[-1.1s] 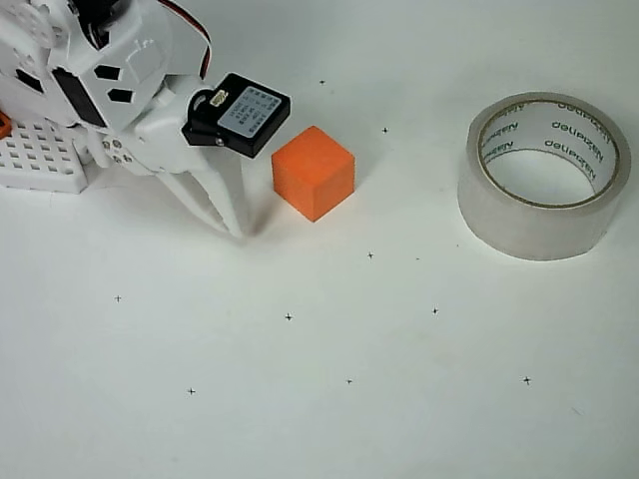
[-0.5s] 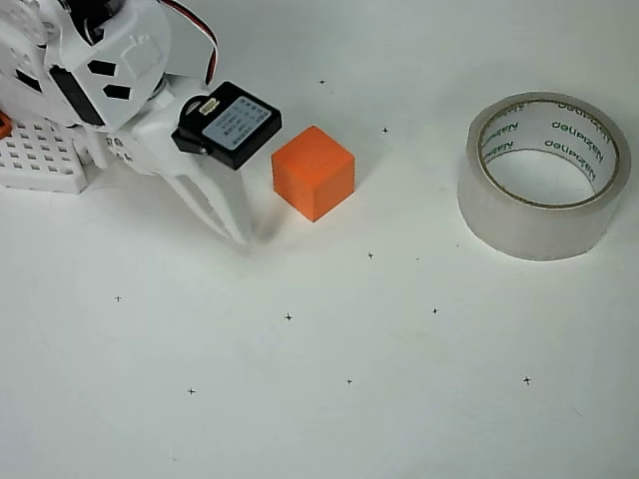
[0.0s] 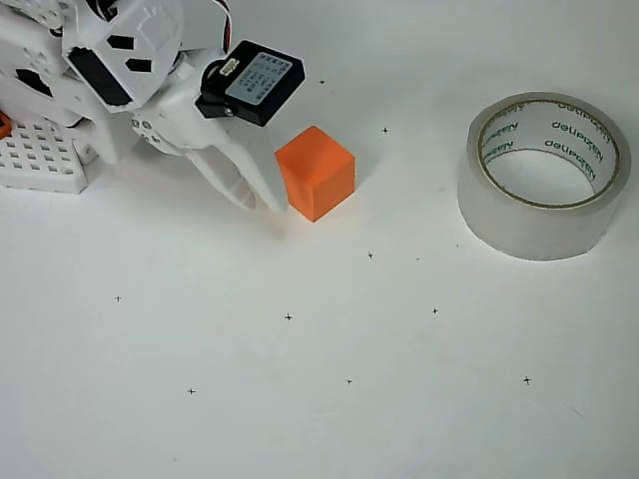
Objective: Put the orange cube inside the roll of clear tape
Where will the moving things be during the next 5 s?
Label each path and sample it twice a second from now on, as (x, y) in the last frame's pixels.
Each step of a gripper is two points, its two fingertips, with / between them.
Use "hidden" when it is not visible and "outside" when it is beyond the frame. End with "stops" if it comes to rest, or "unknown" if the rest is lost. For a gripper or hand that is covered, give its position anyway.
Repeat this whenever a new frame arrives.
orange cube: (313, 173) (313, 173) (313, 173) (313, 173) (313, 173) (313, 173) (319, 175) (345, 165) (383, 143) (427, 119) (466, 110)
white gripper: (251, 209)/(283, 212) (213, 149)/(289, 167) (230, 149)/(314, 168) (250, 154)/(340, 173) (263, 157)/(357, 178) (269, 162)/(362, 186) (280, 168)/(358, 192) (305, 161)/(376, 180) (341, 145)/(417, 154) (384, 128)/(466, 127) (427, 123)/(507, 115)

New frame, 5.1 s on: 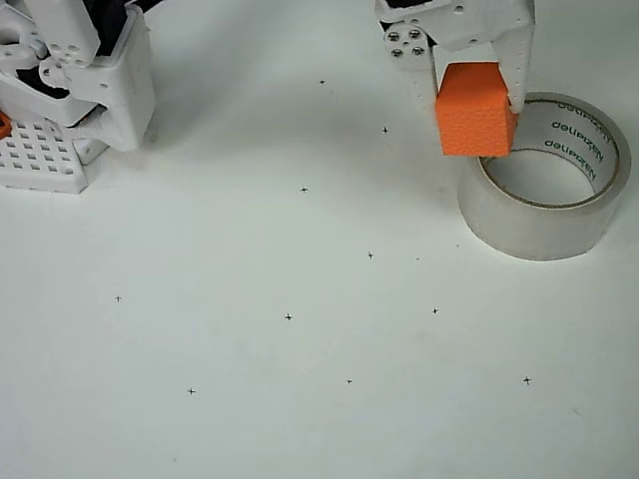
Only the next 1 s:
orange cube: (476, 109) (499, 108) (522, 106)
white gripper: (438, 123)/(517, 113) (462, 126)/(541, 110) (485, 129)/(565, 107)

